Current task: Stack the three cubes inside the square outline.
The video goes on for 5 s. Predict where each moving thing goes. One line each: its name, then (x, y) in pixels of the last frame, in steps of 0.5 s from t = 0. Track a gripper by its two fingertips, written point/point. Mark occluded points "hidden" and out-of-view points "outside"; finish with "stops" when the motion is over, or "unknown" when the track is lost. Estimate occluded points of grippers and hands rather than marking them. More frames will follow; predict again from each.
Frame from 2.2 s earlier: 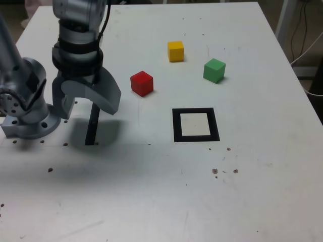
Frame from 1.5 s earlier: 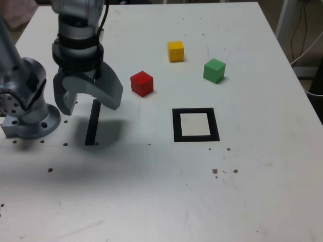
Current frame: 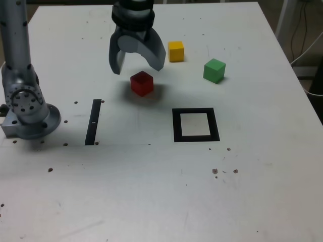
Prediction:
red cube: (142, 84) (142, 84) (142, 84) (142, 84) (139, 84) (137, 83) (142, 86) (157, 92) (173, 98) (185, 106) (191, 115)
gripper: (160, 78)/(122, 68) (160, 86)/(125, 71) (163, 91)/(130, 74) (153, 92)/(129, 80) (149, 91)/(134, 84) (149, 91)/(133, 84) (154, 88)/(137, 81) (164, 90)/(144, 85) (187, 102)/(166, 100) (197, 110)/(177, 107) (202, 118)/(182, 116)

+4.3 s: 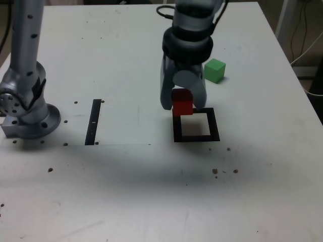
red cube: (182, 102) (189, 111) (193, 118) (195, 120) stops
gripper: (194, 105)/(173, 103) (201, 116)/(181, 113) (203, 122)/(184, 119) (223, 124)/(184, 119) (222, 123)/(181, 117) (212, 89)/(169, 83) (203, 69)/(164, 63) (196, 51)/(160, 45) (194, 45)/(159, 36) (194, 55)/(161, 45) (193, 62)/(163, 53)

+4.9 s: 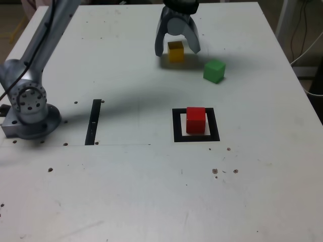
yellow cube: (176, 51) (176, 51) (175, 51) (173, 51) (174, 43) (176, 49) (178, 66) (183, 84) (189, 96) (193, 101) (196, 105)
gripper: (193, 62)/(163, 52) (183, 61)/(166, 56) (178, 60)/(165, 56) (178, 59)/(165, 55) (180, 50)/(167, 46) (182, 59)/(167, 55) (186, 77)/(170, 72) (191, 97)/(173, 92) (198, 109)/(180, 103) (201, 116)/(184, 110) (219, 122)/(185, 110)

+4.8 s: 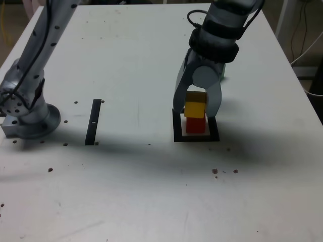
gripper: (202, 116)/(185, 110) (227, 123)/(185, 109) (220, 111)/(177, 97) (227, 85)/(184, 74) (231, 73)/(191, 62) (238, 66)/(201, 55) (238, 63)/(205, 47) (236, 66)/(204, 48) (235, 82)/(205, 64) (224, 81)/(205, 69) (219, 79)/(207, 72)

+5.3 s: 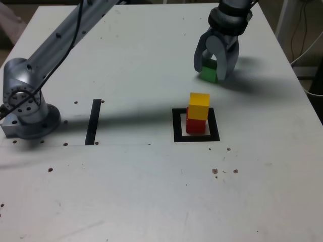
green cube: (211, 71) (202, 61) (193, 52) (189, 58) (195, 71) (196, 80) (198, 88) (200, 92) stops
gripper: (219, 79)/(207, 72) (221, 70)/(209, 63) (206, 55)/(192, 49) (199, 65)/(184, 60) (204, 79)/(187, 74) (205, 89)/(188, 84) (207, 97)/(189, 92) (233, 105)/(187, 92) (231, 91)/(184, 80) (234, 80)/(185, 70) (189, 74)/(141, 62)

